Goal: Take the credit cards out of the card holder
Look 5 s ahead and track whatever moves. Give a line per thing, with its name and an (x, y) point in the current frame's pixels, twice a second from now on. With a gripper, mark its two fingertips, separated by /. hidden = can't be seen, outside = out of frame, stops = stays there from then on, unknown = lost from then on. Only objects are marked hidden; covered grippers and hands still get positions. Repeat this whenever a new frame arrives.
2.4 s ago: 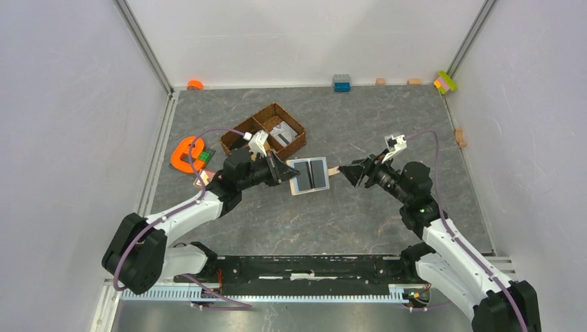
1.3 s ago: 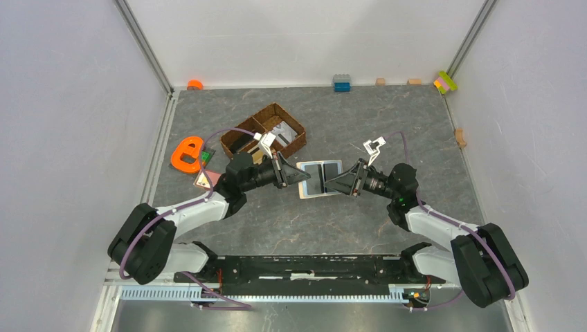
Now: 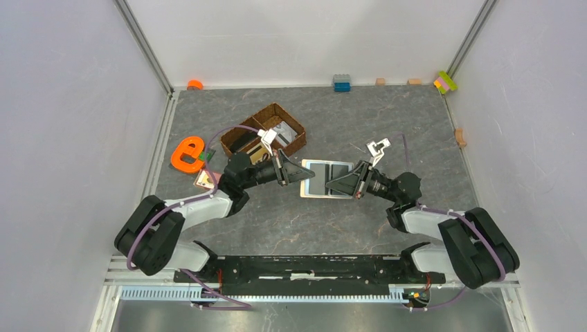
beige card holder with blue lining: (327, 179) (330, 181) (328, 179) (322, 177) (295, 169) (267, 161) (238, 155) (223, 158) stops
first black credit card: (319, 179) (322, 181) (325, 180) (327, 178) (322, 174) (317, 170) (292, 158) (256, 147) (248, 135) stops
second black credit card: (339, 179) (343, 182) (341, 180) (335, 177) (306, 165) (276, 152) (247, 145) (231, 147) stops
robot's left gripper: (314, 174)/(314, 174) (318, 175)/(318, 175) (315, 174)/(315, 174) (310, 172)/(310, 172) (300, 169)/(300, 169) (266, 161)/(266, 161) (229, 159)/(229, 159) (213, 163)/(213, 163) stops
robot's right gripper: (326, 184)/(326, 183) (326, 184)/(326, 184) (329, 182)/(329, 182) (332, 180)/(332, 180) (334, 179)/(334, 179) (331, 175)/(331, 175) (295, 162)/(295, 162) (254, 147)/(254, 147) (247, 135)/(247, 135) (249, 133)/(256, 138) (264, 129)/(280, 124)

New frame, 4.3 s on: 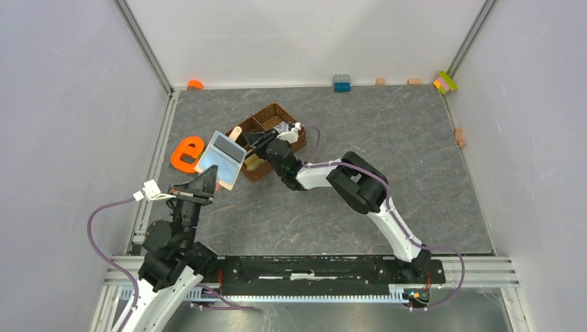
beige card holder with blue lining: (221, 160) (221, 160) (223, 160) (227, 160) (250, 164) (267, 167) (273, 168) (277, 169) (276, 168) (277, 170) (290, 175)
first black credit card: (247, 138) (247, 138) (249, 138) (276, 141) (342, 133) (343, 133) (344, 133) (344, 132) (342, 130) (346, 127) (347, 127)
second black credit card: (229, 149) (229, 149) (231, 149) (236, 150) (258, 157) (276, 161) (283, 163) (287, 164) (286, 162) (287, 166) (300, 171)
brown wicker basket: (264, 140) (265, 142) (268, 144) (295, 147) (356, 146) (359, 146) (359, 145) (358, 145) stops
robot's left gripper: (215, 164)/(215, 164) (215, 164)/(215, 164) (217, 164)/(217, 164) (221, 164)/(221, 164) (243, 164)/(243, 164) (262, 166)/(262, 166) (268, 166)/(268, 166) (270, 167)/(270, 167) (269, 166)/(269, 166) (270, 167)/(270, 167) (283, 172)/(283, 172)
robot's right gripper: (248, 133)/(251, 137) (252, 128)/(265, 130) (273, 139)/(285, 131) (308, 147)/(308, 147) (362, 155)/(364, 155) (356, 138)/(375, 140) (341, 170)/(365, 170) (345, 175)/(354, 174) (339, 164)/(345, 164) (331, 153)/(352, 151) (329, 175)/(349, 172)

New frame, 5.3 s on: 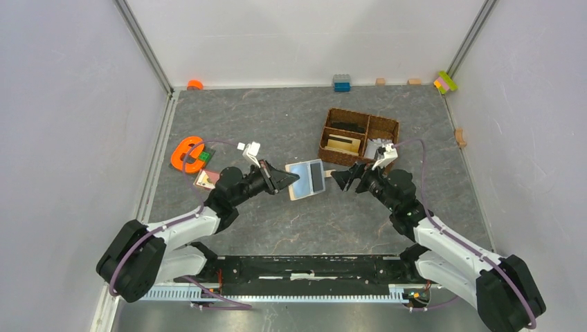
beige card holder with blue lining: (306, 179) (312, 177) (318, 177) (317, 176) (319, 174) (319, 175) (318, 175) (315, 179) (312, 181) stops
second black credit card: (316, 177) (324, 175) (330, 175) (328, 174) (328, 173) (328, 174) (327, 175) (324, 178) (321, 180) stops
robot's left gripper: (298, 176)/(298, 176) (302, 175)/(302, 175) (306, 174)/(306, 174) (301, 171)/(301, 171) (280, 170)/(289, 169) (271, 167)/(280, 167) (293, 176)/(296, 176) (302, 179)/(305, 179) (311, 180)/(312, 180) stops
robot's right gripper: (333, 171)/(351, 168) (332, 179)/(343, 175) (332, 184)/(335, 177) (336, 180)/(336, 180) (336, 180)/(336, 180) (336, 183)/(336, 183) (335, 183)/(335, 183) (332, 185)/(332, 185) (327, 189)/(327, 189) stops

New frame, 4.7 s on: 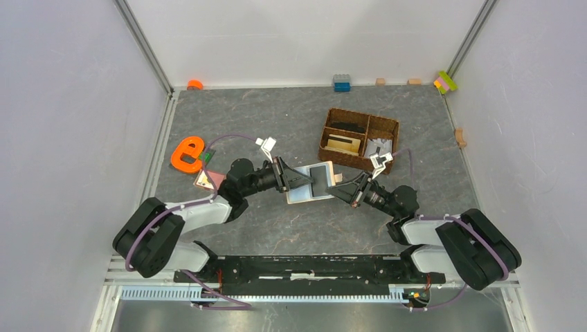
beige card holder with blue lining: (311, 182) (309, 182) (307, 182) (308, 182) (314, 184) (314, 183) (315, 184) (316, 186) (321, 185) (325, 182) (344, 169)
robot's right gripper: (326, 189)/(326, 189) (325, 189)/(325, 189) (324, 186)/(325, 186) (324, 187)/(325, 186) (325, 186)/(326, 185) (326, 186)/(326, 185) (327, 186)/(327, 186) (329, 187)/(329, 187) (334, 185)/(334, 185) (336, 183)/(336, 183) (353, 170)/(353, 170)

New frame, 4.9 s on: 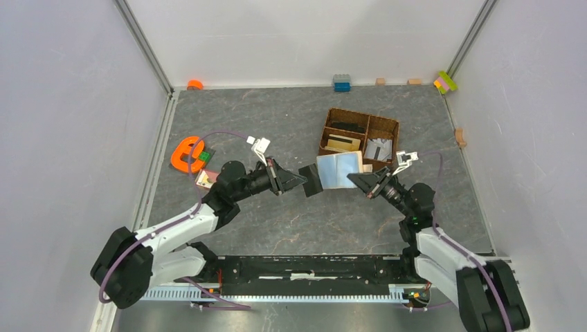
beige card holder with blue lining: (340, 171) (370, 160) (400, 150) (413, 146) (411, 147) (383, 149) (350, 151) (341, 160) (341, 162) (335, 161) (331, 166)
second black credit card: (311, 180) (326, 156) (341, 131) (350, 116) (348, 124) stops
robot's left gripper: (306, 178)/(306, 178) (316, 159)/(316, 159) (340, 126)/(340, 126) (349, 112)/(349, 112) (342, 118)/(346, 110) (323, 112)/(333, 102) (307, 148)/(319, 143) (317, 162)/(327, 160) (326, 166)/(326, 166) (319, 165)/(319, 165) (326, 170)/(326, 170)
robot's right gripper: (349, 174)/(349, 174) (390, 156)/(390, 156) (411, 155)/(411, 155) (412, 156)/(412, 156) (412, 156)/(412, 156) (385, 156)/(385, 156) (361, 156)/(361, 156) (351, 165)/(351, 165) (353, 167)/(353, 166) (354, 169)/(355, 169) (339, 175)/(339, 175)

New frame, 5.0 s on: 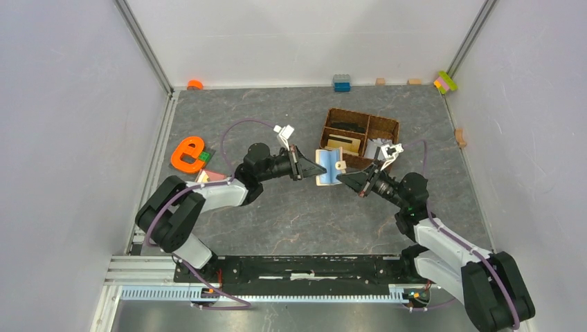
beige card holder with blue lining: (330, 166) (328, 166) (317, 182) (313, 185) stops
robot's left gripper: (326, 170)/(326, 170) (322, 168)/(328, 166) (286, 175)/(303, 170) (277, 170)/(294, 165) (291, 174)/(298, 172) (304, 176)/(305, 176) (304, 182)/(304, 182) (286, 160)/(287, 160) (247, 162)/(271, 163) (230, 161)/(254, 162) (218, 167)/(241, 168)
robot's right gripper: (338, 175)/(338, 175) (339, 172)/(339, 172) (331, 184)/(331, 184) (312, 194)/(321, 188) (303, 201)/(316, 193) (317, 187)/(317, 187) (322, 187)/(322, 187) (360, 167)/(360, 167) (387, 175)/(414, 179) (389, 175)/(416, 175) (393, 160)/(421, 161)

